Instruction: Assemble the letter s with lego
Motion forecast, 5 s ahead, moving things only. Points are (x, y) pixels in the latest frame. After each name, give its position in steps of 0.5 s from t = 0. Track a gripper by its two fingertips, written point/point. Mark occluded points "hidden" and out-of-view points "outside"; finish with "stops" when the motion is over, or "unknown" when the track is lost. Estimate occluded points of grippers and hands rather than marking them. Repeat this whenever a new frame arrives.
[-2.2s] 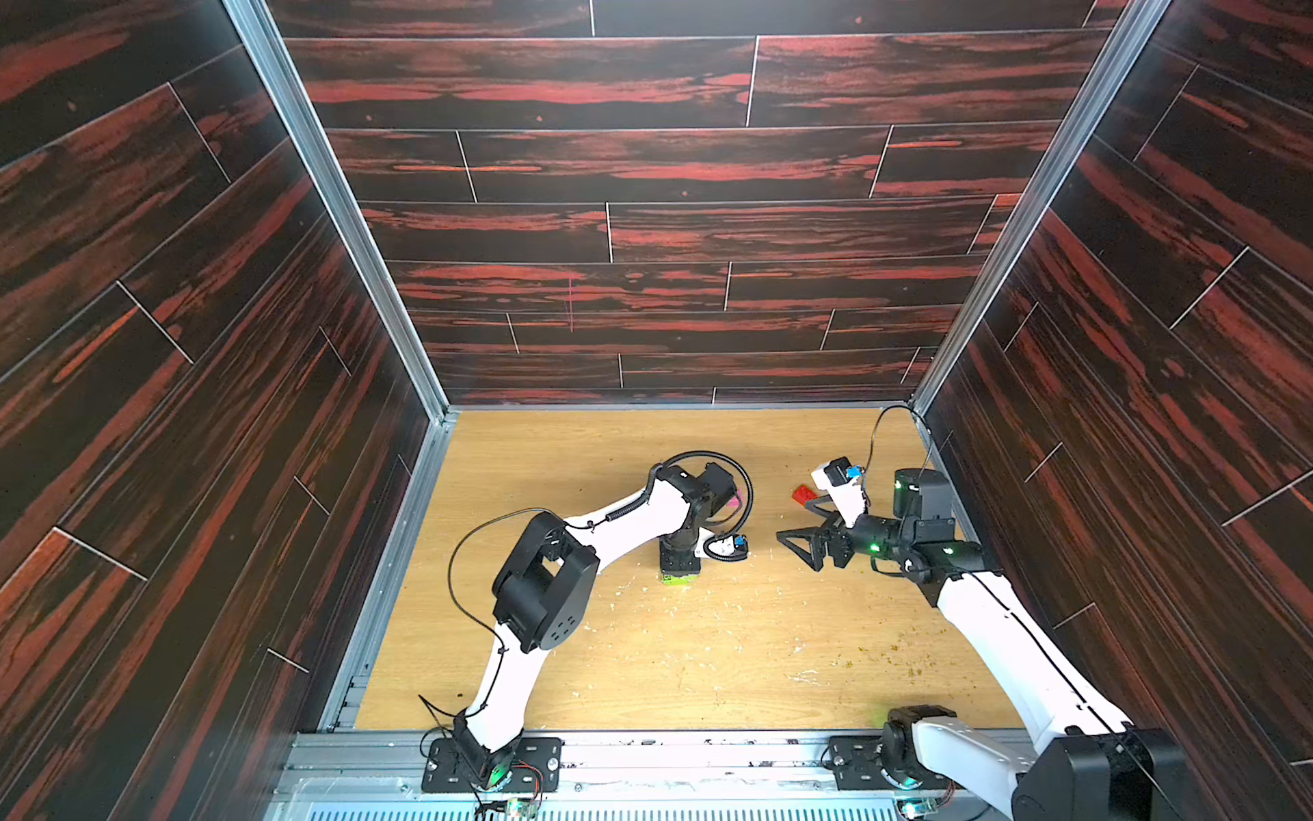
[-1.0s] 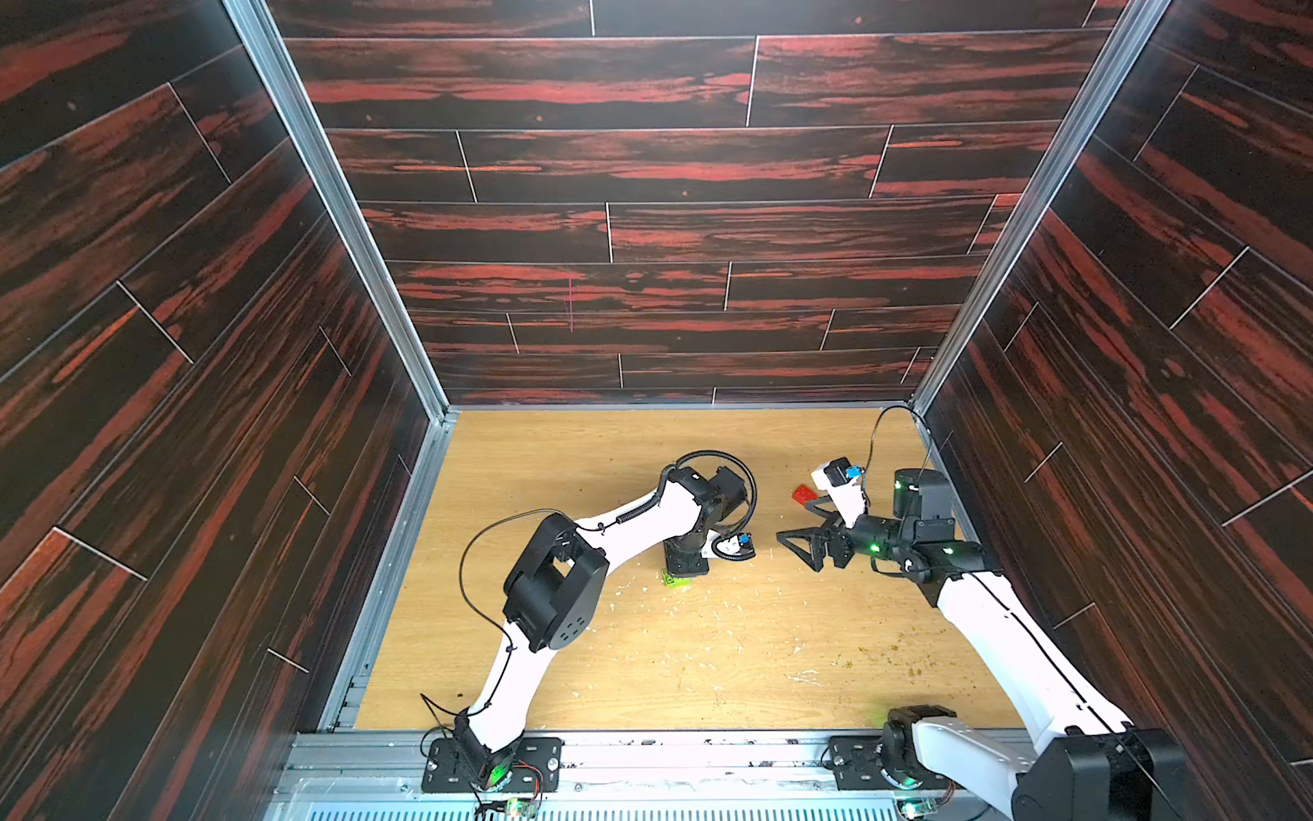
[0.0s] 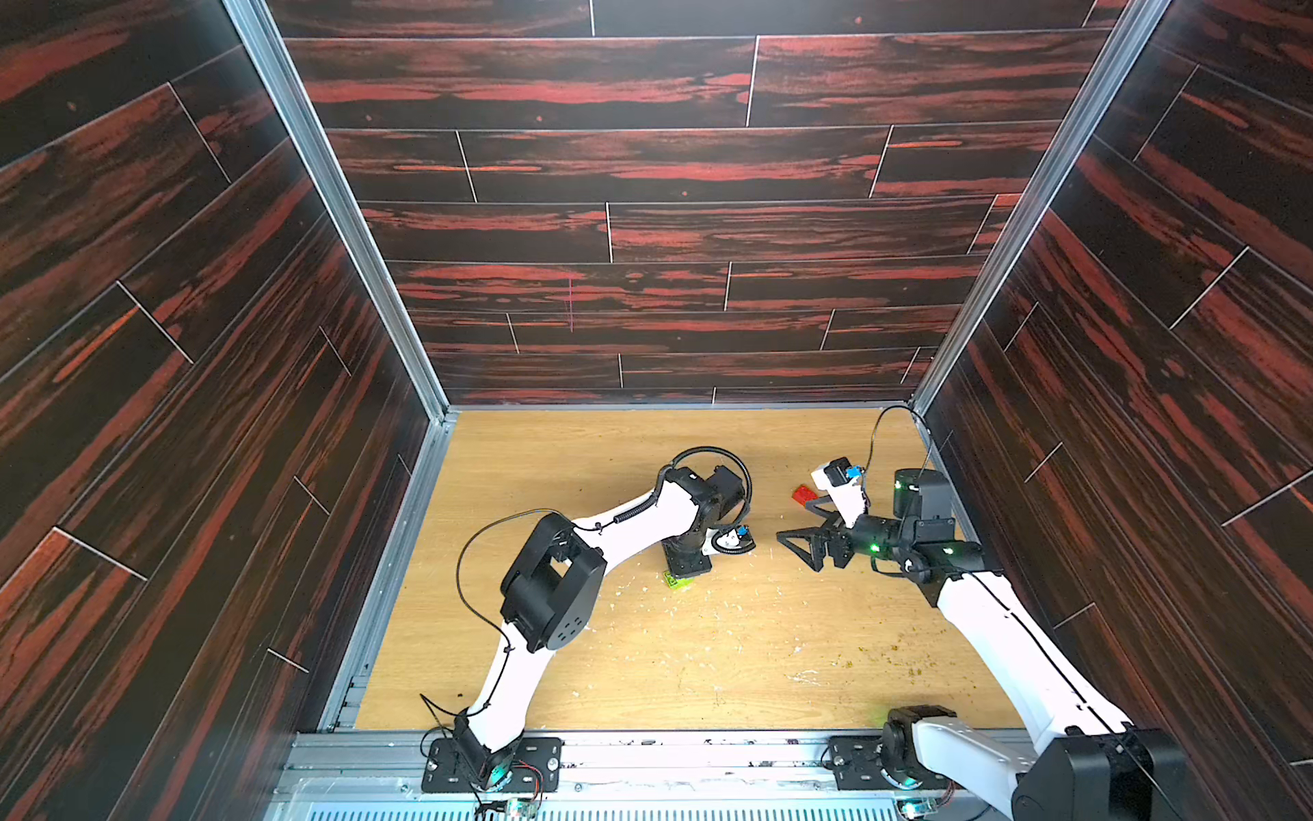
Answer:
robot's left gripper: (680, 562)/(684, 577) (687, 556)/(692, 570) (687, 553)/(693, 573) (684, 548)/(694, 575) (642, 543)/(663, 571) (626, 565)/(650, 580) (630, 575)/(642, 580) (656, 573)/(666, 576) (660, 590)/(670, 591) (645, 586)/(666, 587) (613, 571)/(645, 580)

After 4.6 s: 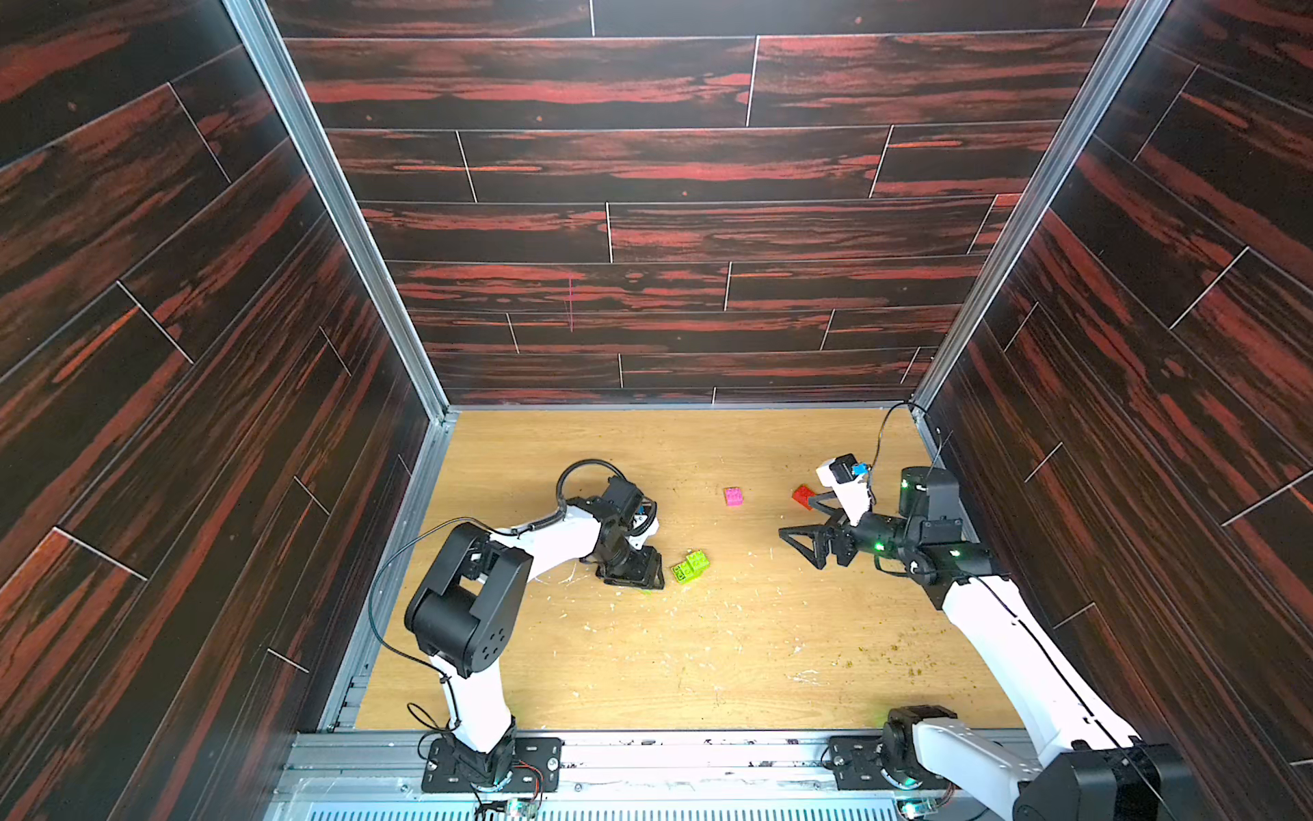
robot's left gripper: (638, 583)/(662, 586) (610, 571)/(638, 580) (612, 565)/(622, 569) (660, 587)/(669, 589) (645, 585)/(662, 588) (632, 574)/(656, 579) (624, 572)/(641, 577) (621, 571)/(649, 579) (625, 572)/(645, 579) (630, 576)/(645, 581) (647, 548)/(657, 560)

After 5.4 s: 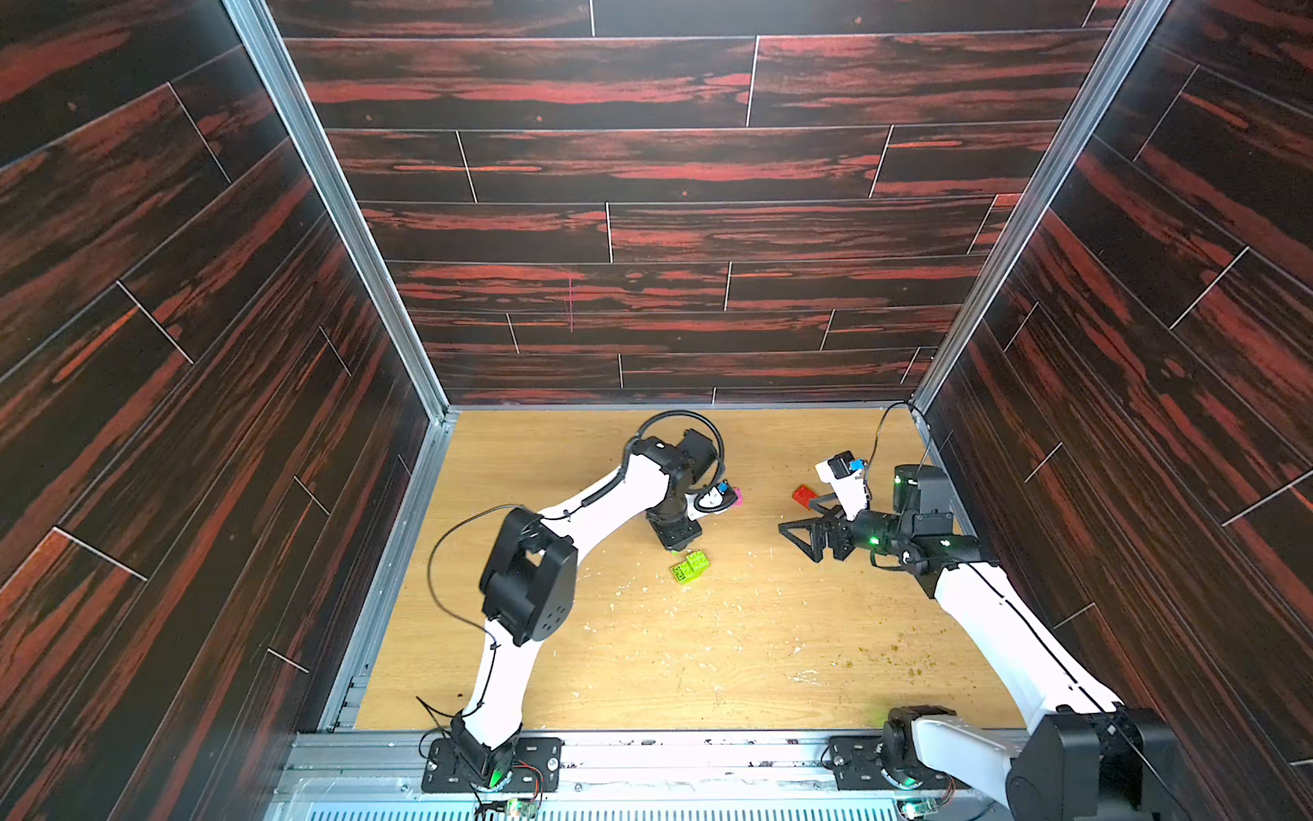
robot's left gripper: (673, 535)/(681, 548) (686, 550)/(694, 563) (686, 552)/(695, 564) (683, 553)/(691, 565) (682, 554)/(690, 567) (680, 558)/(689, 570) (680, 557)/(689, 570) (680, 557)/(684, 572) (680, 550)/(686, 578) (653, 516)/(672, 562) (610, 524)/(642, 561)
robot's right gripper: (780, 527)/(810, 503) (783, 526)/(814, 505) (785, 526)/(816, 505) (786, 525)/(818, 505) (786, 526)/(817, 506) (786, 527)/(817, 507) (786, 527)/(818, 507) (788, 526)/(819, 507) (791, 518)/(823, 497) (778, 494)/(808, 477) (736, 492)/(761, 475)

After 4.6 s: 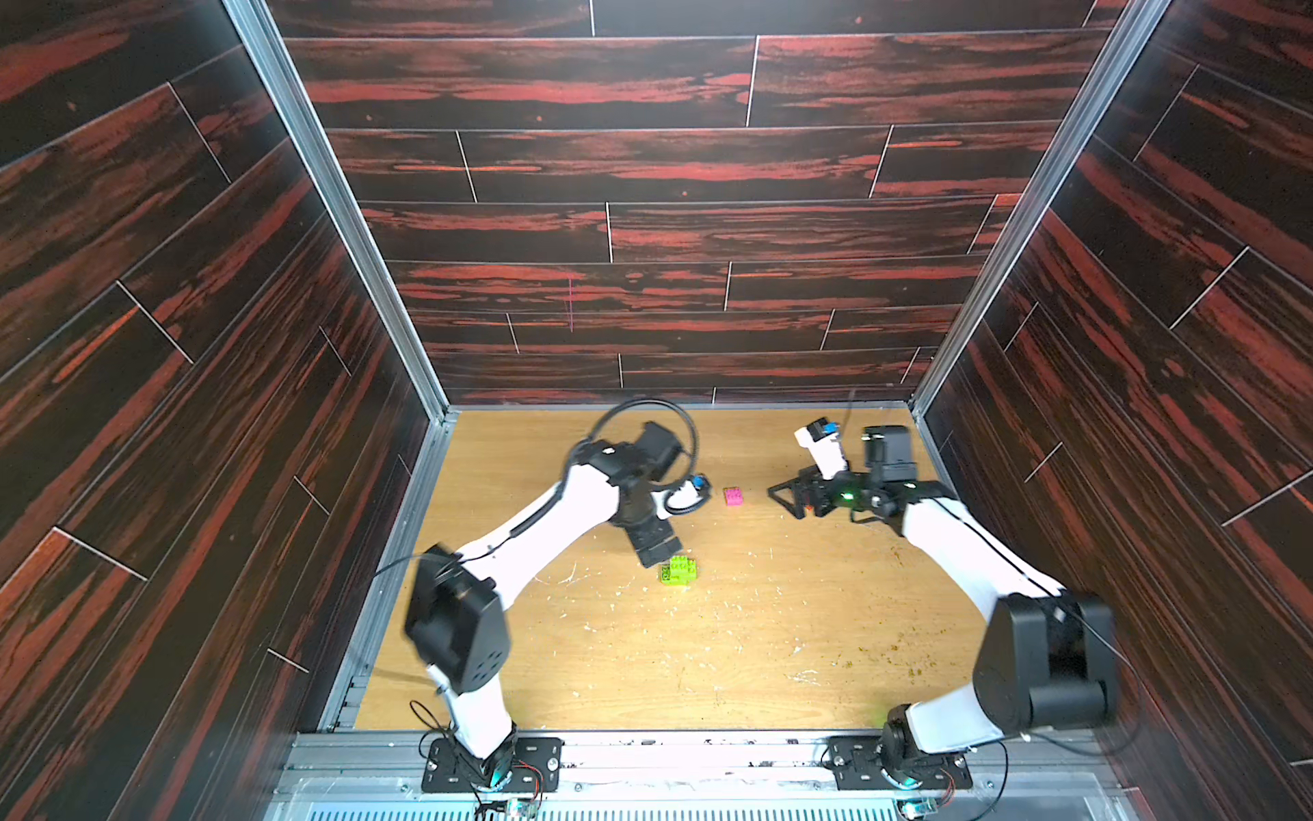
pink lego brick: (732, 497) (732, 497) (732, 497) (732, 497) hidden (730, 542) (719, 545) stops
robot's left gripper: (644, 513)/(666, 558) (608, 526)/(640, 563) (601, 535)/(635, 570) (598, 540)/(632, 574) (594, 544)/(627, 579) (578, 557)/(615, 590) (575, 560)/(613, 592) (576, 560)/(613, 592) (585, 562)/(621, 593) stops
robot's right gripper: (770, 491)/(801, 474) (735, 487)/(761, 472) (723, 489)/(749, 485) (724, 492)/(742, 490) (727, 496)/(740, 493) (727, 545)/(732, 533) (711, 552)/(712, 533) (735, 528)/(741, 501) (815, 496)/(832, 475) (804, 495)/(822, 476) (798, 497)/(811, 485)

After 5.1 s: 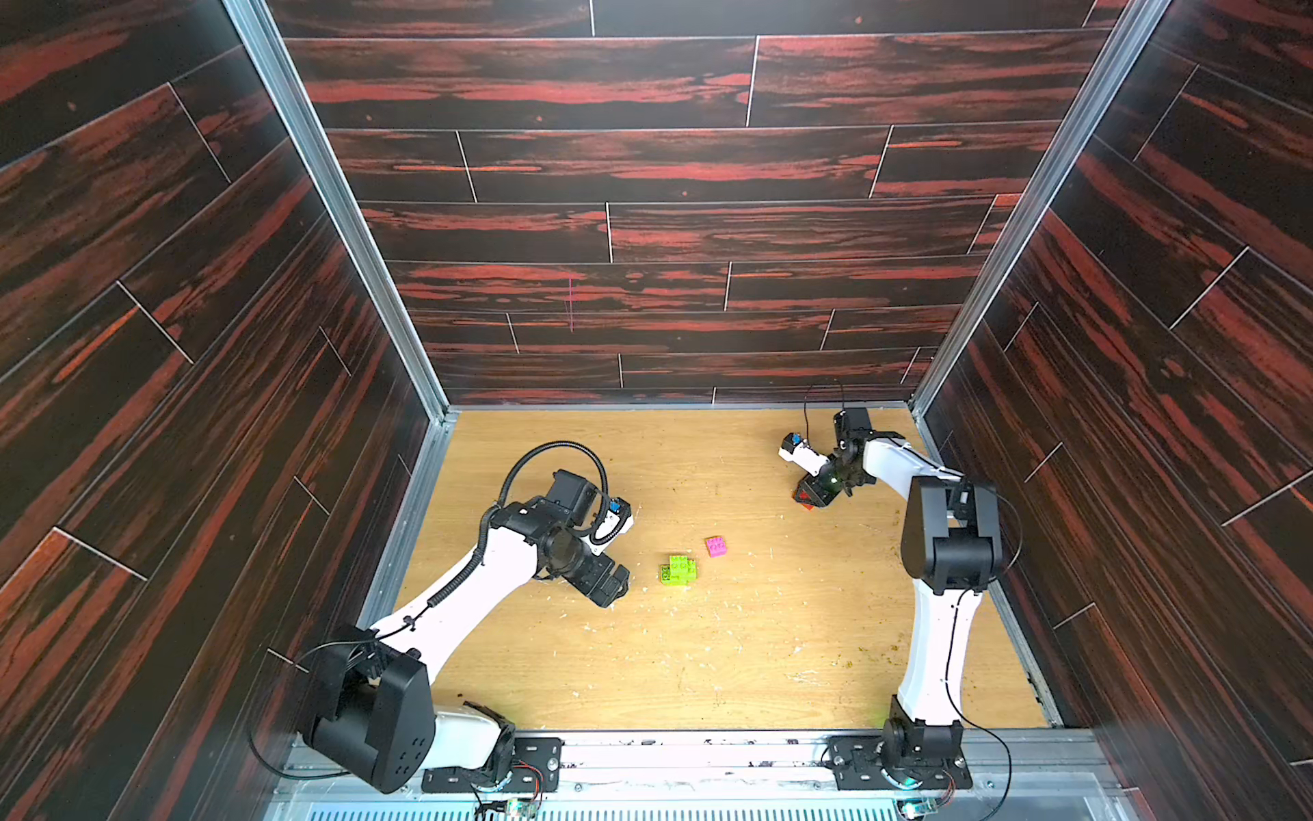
red lego brick: (804, 497) (791, 505) (759, 521) (732, 540) (724, 540) (724, 540) (727, 542) (730, 544) (731, 548) (732, 550) (720, 532)
robot's left gripper: (587, 562)/(623, 591) (580, 563)/(618, 593) (567, 572)/(605, 603) (559, 581)/(598, 614) (558, 581)/(596, 615) (557, 581)/(595, 615) (559, 581)/(596, 616) (565, 581)/(601, 617) (570, 578)/(605, 615) (572, 577)/(607, 613) (573, 563)/(611, 596)
robot's right gripper: (797, 498)/(806, 489) (787, 506)/(794, 497) (741, 533)/(741, 520) (732, 548)/(730, 534) (724, 547)/(721, 534) (724, 549)/(721, 535) (726, 553)/(724, 540) (728, 554)/(726, 541) (732, 560)/(729, 546) (730, 558)/(728, 545) (718, 540)/(717, 526)

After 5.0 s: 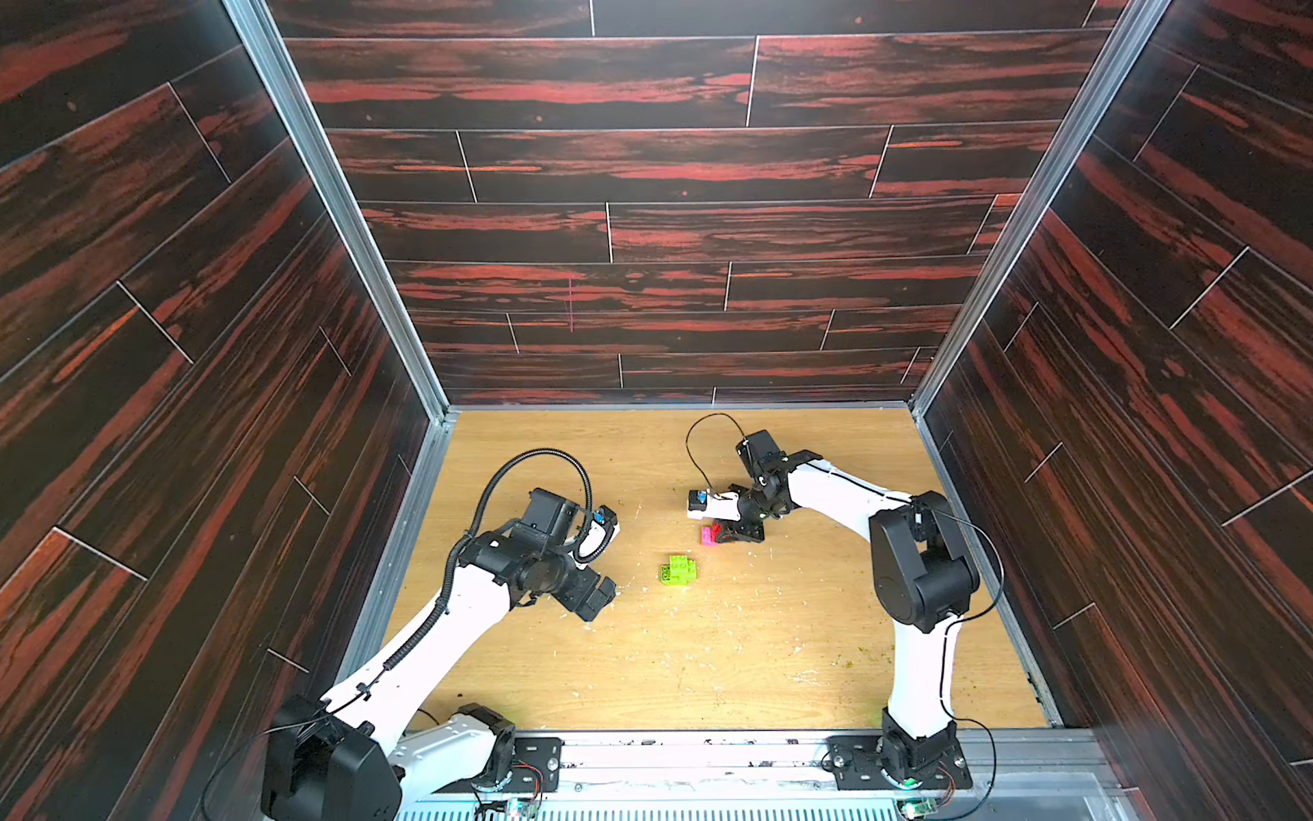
pink lego brick: (708, 536) (679, 521) (667, 530) (669, 532) (669, 532) (670, 532) (673, 532) (673, 533) (673, 528) (666, 513) (665, 536)
red lego brick: (720, 532) (691, 519) (679, 527) (681, 532) (681, 532) (684, 532) (685, 532) (685, 531) (685, 526) (681, 509) (679, 527)
robot's left gripper: (573, 563)/(611, 596) (561, 537)/(607, 554) (580, 529)/(624, 529) (610, 526)/(643, 516) (639, 531)/(661, 518) (661, 530)/(675, 520) (665, 531)/(675, 523) (669, 535)/(677, 529) (668, 532)/(675, 527) (662, 510)/(667, 505) (659, 535)/(663, 528)
robot's right gripper: (718, 540)/(717, 526) (690, 526)/(690, 513) (676, 534)/(677, 520) (676, 539)/(677, 514) (712, 515)/(719, 482) (736, 519)/(750, 496) (739, 526)/(755, 507) (739, 527)/(755, 508) (737, 528)/(754, 518) (723, 550)/(734, 561) (699, 566)/(709, 584)

